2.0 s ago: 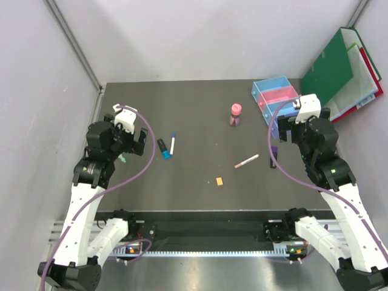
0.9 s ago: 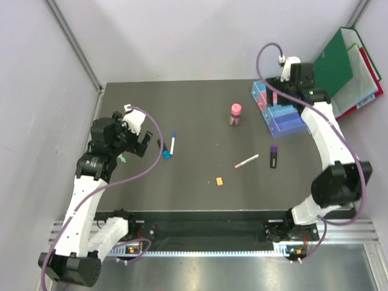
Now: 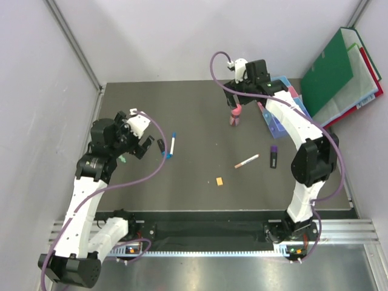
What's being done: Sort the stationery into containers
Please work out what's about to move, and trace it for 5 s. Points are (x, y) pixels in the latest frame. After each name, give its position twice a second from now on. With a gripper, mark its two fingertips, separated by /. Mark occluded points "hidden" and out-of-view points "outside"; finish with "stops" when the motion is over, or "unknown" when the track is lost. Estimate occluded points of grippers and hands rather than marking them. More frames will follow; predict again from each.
pink-capped bottle: (235, 115) (235, 115) (235, 115) (236, 115) (236, 115) (244, 108) (272, 107) (302, 114) (305, 114) (305, 114) (302, 117)
robot's left gripper: (130, 126)/(149, 142) (130, 129)/(148, 144) (131, 129)/(148, 145) (131, 131)/(149, 146) (131, 131)/(149, 147) (132, 133)/(149, 149) stops
robot's right gripper: (228, 104)/(245, 95) (226, 111)/(241, 102) (227, 115)/(241, 106) (233, 112)/(240, 108) (233, 113)/(240, 109) (241, 107)/(249, 102) (275, 102)/(284, 99) (300, 111)/(310, 110) (306, 109)/(315, 109) (302, 110)/(311, 110) (299, 113)/(308, 113)

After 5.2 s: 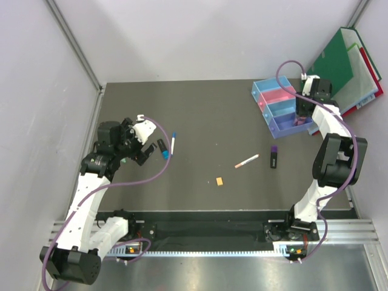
pink-capped bottle: (301, 118) (301, 118) (301, 118) hidden hidden hidden hidden hidden hidden (280, 119) (270, 117)
four-compartment organizer tray: (281, 107) (281, 107) (281, 107) (281, 107) (281, 107) (281, 107) (280, 107) (273, 108) (261, 114) (250, 119) (239, 119)
translucent white folder: (343, 92) (343, 92) (343, 92) (343, 92) (343, 92) (343, 92) (342, 92) (340, 94) (333, 101) (325, 109) (319, 116)
robot's right gripper: (299, 113)/(308, 113) (295, 114)/(310, 113) (300, 95)/(317, 95) (271, 86)/(286, 84) (255, 95)/(268, 92) (257, 99)/(267, 96) (259, 102)/(263, 100) (254, 103)/(254, 102) (241, 113)/(241, 112) (235, 120)/(235, 119) (225, 125)/(225, 124)

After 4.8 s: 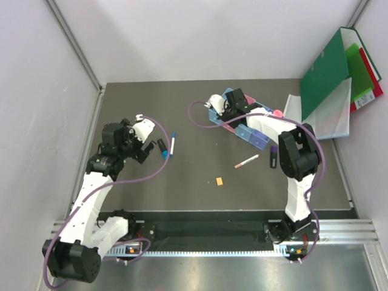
pink-capped bottle: (275, 118) (263, 116) (252, 115) (245, 115) (239, 115) (237, 115) stops
four-compartment organizer tray: (244, 119) (232, 120) (222, 122) (216, 123) (211, 125) stops
robot's left gripper: (130, 135)/(148, 149) (125, 136)/(144, 149) (118, 137)/(139, 148) (118, 137)/(138, 148) (117, 136)/(138, 147) (117, 137)/(138, 147) (123, 140)/(142, 152) (132, 143)/(150, 153) (149, 142)/(167, 146) (147, 144)/(164, 147) (151, 147)/(166, 150)
robot's right gripper: (229, 123)/(229, 122) (219, 127)/(219, 127) (210, 132)/(210, 131) (203, 135)/(203, 134) (199, 137)/(200, 136) (197, 143)/(198, 130) (203, 115)/(214, 98) (252, 114)/(271, 104) (264, 112)/(285, 103) (267, 112)/(288, 104) (266, 109)/(287, 101)

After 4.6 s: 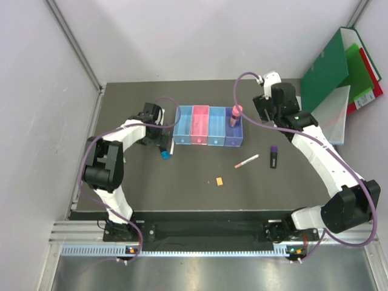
black highlighter with blue cap: (163, 149) (159, 151) (155, 152) (159, 144) (169, 131) (179, 118) (183, 121) (184, 124) stops
robot's left gripper: (147, 144)/(165, 147) (153, 148)/(164, 150) (154, 152)/(158, 152) (152, 145)/(156, 145) (162, 114)/(167, 115) (178, 117)/(182, 117) (183, 119)/(187, 119) (181, 118)/(191, 119) (179, 112)/(189, 114) (155, 105)/(168, 113) (145, 103)/(160, 113)
robot's right gripper: (267, 111)/(287, 103) (266, 109)/(286, 101) (265, 106)/(286, 98) (265, 106)/(286, 98) (266, 106)/(287, 98) (270, 105)/(291, 97) (269, 107)/(290, 100) (271, 121)/(291, 114) (275, 144)/(294, 140) (272, 156)/(288, 153) (267, 161)/(282, 162)

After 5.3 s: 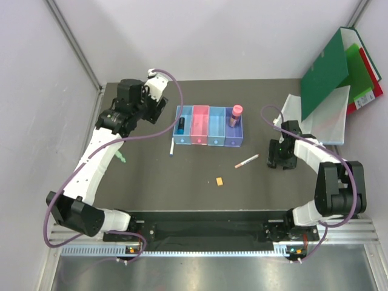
black highlighter with purple cap: (273, 157) (273, 157) (272, 157) (272, 154) (276, 142) (267, 122) (258, 103) (240, 101) (232, 101) (227, 100) (225, 98)
robot's left gripper: (144, 101)/(159, 111) (145, 102)/(159, 113) (145, 103)/(160, 113) (144, 103)/(159, 113) (149, 106)/(164, 116) (172, 112)/(185, 120) (191, 104)/(202, 108) (214, 100)/(223, 105) (219, 96)/(228, 101) (225, 94)/(233, 99) (230, 96)/(234, 98)
robot's right gripper: (270, 165)/(283, 168) (271, 166)/(283, 168) (270, 165)/(275, 165) (271, 164)/(273, 164) (277, 152)/(279, 152) (273, 136)/(275, 136) (263, 114)/(265, 113) (246, 111)/(248, 110) (239, 113)/(241, 112) (237, 112)/(239, 111) (236, 109)/(238, 107)

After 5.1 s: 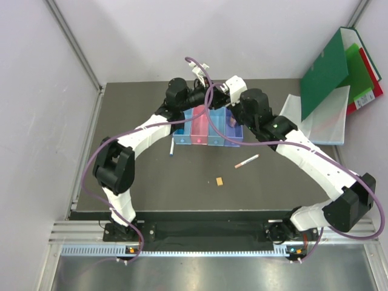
black highlighter with purple cap: (224, 98) (222, 97) (213, 96) hidden hidden (187, 124) stops
robot's left gripper: (231, 96)/(234, 98) (233, 95)/(235, 96) (212, 99)/(215, 100) (183, 113)/(185, 114) (182, 124)/(185, 125) (182, 122)/(188, 126) (164, 117)/(179, 123) (161, 144)/(178, 147) (163, 150)/(177, 152) (171, 149)/(171, 149) (170, 147)/(170, 147)
robot's right gripper: (236, 109)/(238, 107) (229, 112)/(242, 103) (228, 113)/(245, 101) (239, 113)/(257, 102) (243, 112)/(262, 101) (243, 113)/(262, 102) (244, 113)/(263, 102) stops

